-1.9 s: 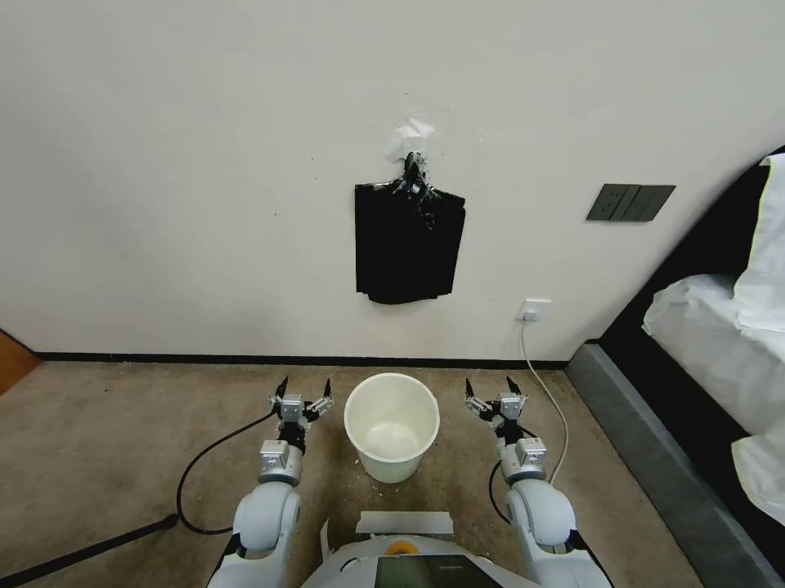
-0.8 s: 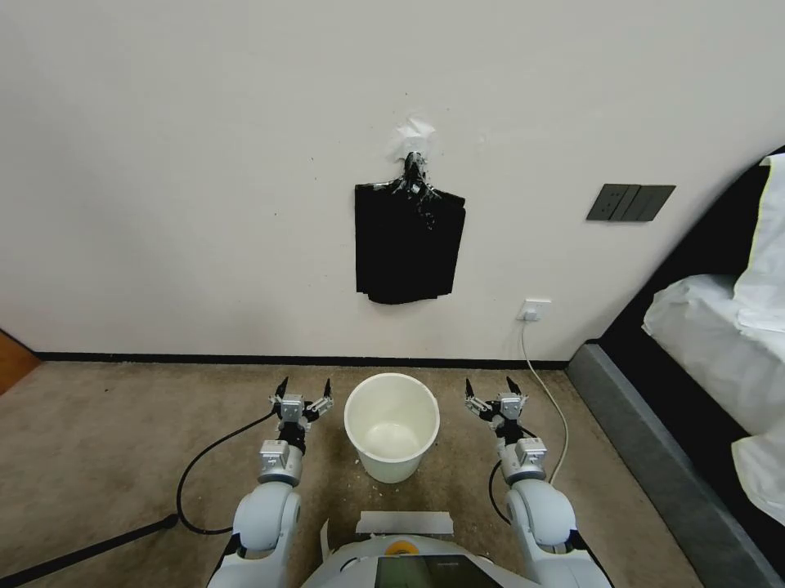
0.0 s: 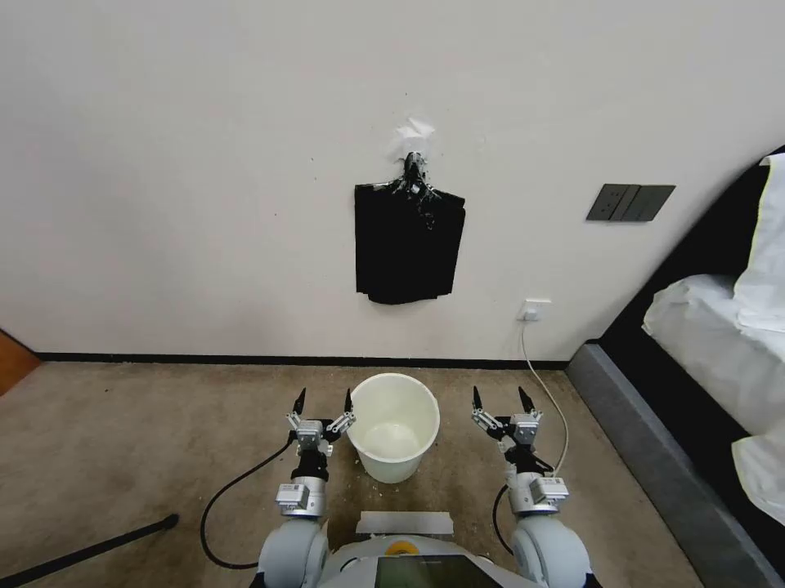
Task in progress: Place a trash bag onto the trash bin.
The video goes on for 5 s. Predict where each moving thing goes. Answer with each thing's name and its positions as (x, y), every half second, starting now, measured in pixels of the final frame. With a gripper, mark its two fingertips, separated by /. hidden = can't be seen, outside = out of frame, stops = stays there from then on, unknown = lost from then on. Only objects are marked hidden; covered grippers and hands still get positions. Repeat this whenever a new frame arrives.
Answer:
robot's left gripper: (306, 391)/(349, 391) (295, 396)/(338, 397) (285, 397)/(329, 396) (278, 397)/(323, 395) (273, 395)/(318, 393) stops
robot's right gripper: (517, 387)/(474, 387) (492, 351)/(455, 349) (453, 278)/(431, 265) (426, 225)/(413, 199) (416, 200)/(401, 171) (418, 195)/(402, 167) (415, 186)/(399, 158) (414, 184)/(403, 161) (410, 174)/(406, 167) (409, 171)/(409, 171) (404, 201)/(403, 201)

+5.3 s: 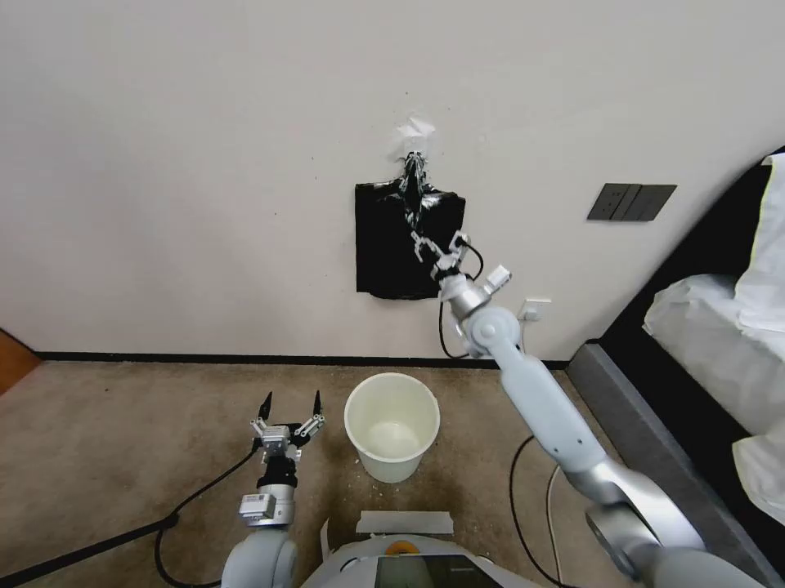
black plastic trash bag: (410, 239) (410, 239) (411, 241) (412, 243) (411, 247) (409, 251) (413, 252) (418, 252) (430, 248) stops
robot's left gripper: (274, 394)/(319, 392) (277, 392)/(323, 390) (285, 390)/(330, 388) (289, 388)/(334, 387) (293, 387)/(338, 386) stops
robot's right gripper: (407, 230)/(407, 230) (399, 255)/(398, 255) (399, 299)/(399, 299) (394, 325)/(394, 325) (391, 343)/(390, 343) (386, 352)/(386, 352) (388, 355)/(388, 355) (417, 348)/(402, 351) (459, 363)/(424, 372) (488, 304)/(445, 318) (491, 253)/(455, 267)

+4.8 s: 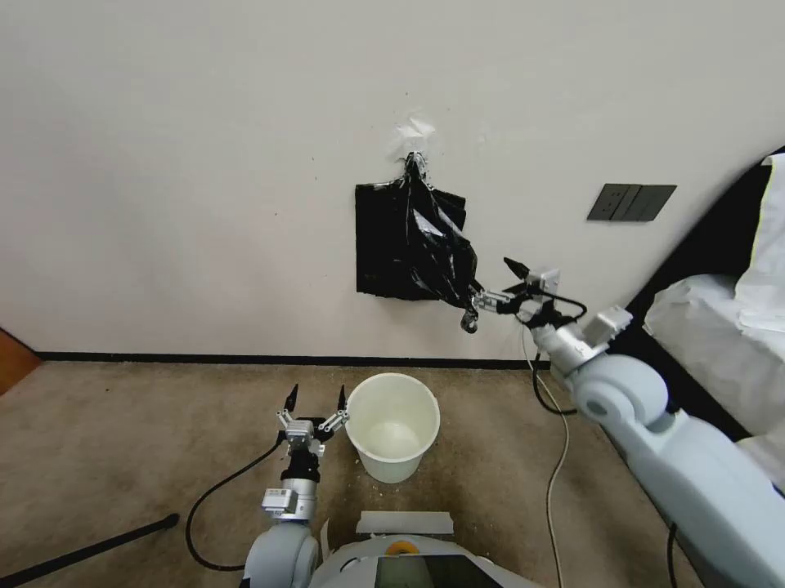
robot's left gripper: (299, 387)/(343, 387) (293, 388)/(338, 388) (292, 387)/(338, 387) (292, 385)/(338, 385) (310, 344)/(355, 352) (357, 284)/(399, 297) (382, 248)/(425, 265) (396, 231)/(440, 252) (404, 240)/(436, 255) (405, 247)/(413, 251) (393, 240)/(393, 240)
robot's right gripper: (502, 257)/(462, 272) (490, 249)/(458, 258) (480, 255)/(460, 260) (463, 258)/(462, 258) (452, 246)/(452, 246) (446, 246)/(446, 246) (447, 248)/(447, 249) (453, 247)/(453, 247) (457, 242)/(457, 242) (456, 243)/(456, 243) (463, 240)/(463, 240)

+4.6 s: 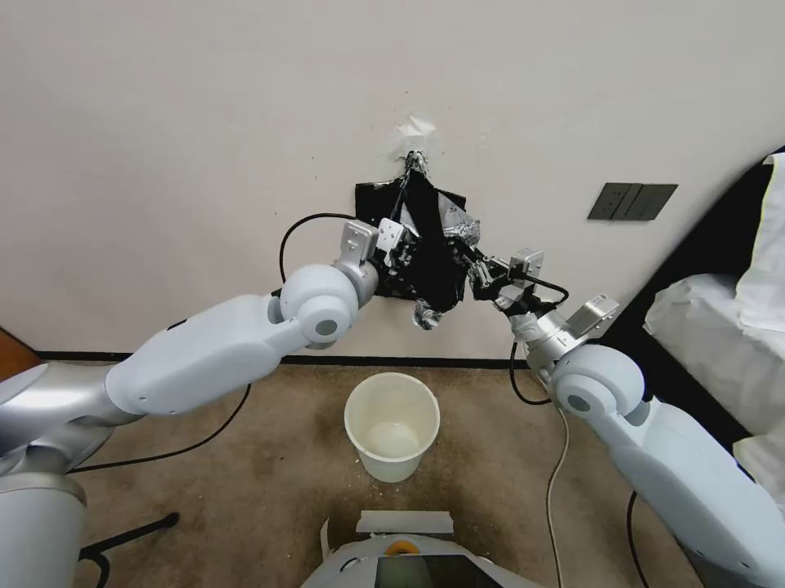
black plastic trash bag: (427, 247) (425, 258) (424, 268) (412, 309) (403, 348) (399, 365) (396, 388) (396, 402) (397, 413) (397, 423) (396, 430)
robot's left gripper: (404, 249)/(407, 250) (385, 236)/(386, 236) (366, 270)/(366, 270) (357, 288)/(357, 288) (353, 296)/(353, 296) (365, 318)/(365, 318) (353, 361)/(353, 361) (351, 394)/(351, 394) (345, 413)/(345, 413) (341, 428)/(341, 428) (338, 444)/(338, 444)
robot's right gripper: (457, 241)/(457, 241) (468, 244)/(468, 244) (470, 270)/(470, 270) (475, 292)/(475, 292) (463, 312)/(463, 312) (466, 322)/(465, 322) (444, 364)/(443, 364) (439, 395)/(439, 395) (445, 417)/(445, 417) (445, 436)/(445, 436) (438, 449)/(438, 449)

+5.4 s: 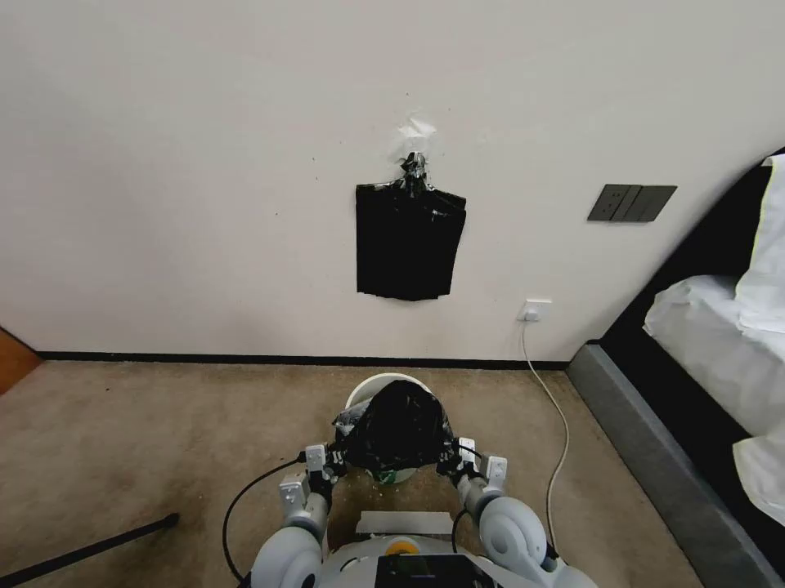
robot's left gripper: (340, 440)/(340, 440) (335, 431)/(335, 431) (321, 437)/(336, 434) (305, 443)/(340, 437) (285, 442)/(326, 437) (293, 419)/(338, 427) (277, 426)/(324, 433) (273, 429)/(321, 435) (277, 426)/(325, 431) (276, 426)/(324, 430) (274, 419)/(321, 421)
robot's right gripper: (436, 446)/(436, 446) (438, 443)/(438, 443) (448, 451)/(434, 449) (470, 460)/(437, 455) (486, 430)/(447, 430) (454, 371)/(427, 388) (418, 361)/(399, 379) (407, 369)/(392, 389) (400, 375)/(393, 384) (398, 380)/(397, 381) (418, 371)/(416, 372)

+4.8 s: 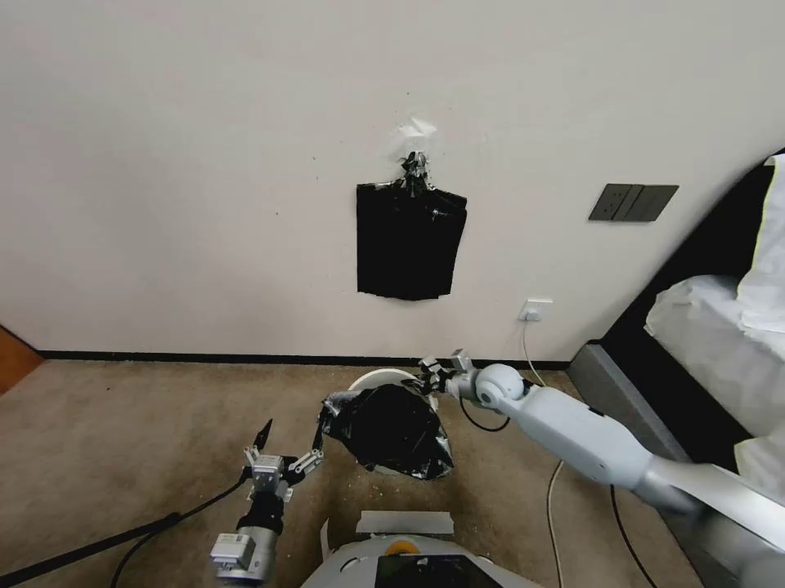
robot's left gripper: (272, 422)/(320, 425) (275, 413)/(322, 415) (277, 407)/(323, 409) (281, 407)/(326, 410) (284, 409)/(329, 412) (286, 410)/(331, 413) (287, 410)/(332, 415) (299, 406)/(342, 413) (318, 404)/(358, 411) (334, 400)/(371, 406) (345, 413)/(381, 412)
robot's right gripper: (404, 379)/(403, 380) (431, 377)/(428, 378) (457, 385)/(455, 385) (440, 404)/(438, 404) (448, 411)/(434, 406) (456, 381)/(422, 384) (422, 383)/(396, 397) (413, 391)/(402, 397) (409, 398)/(409, 398) stops

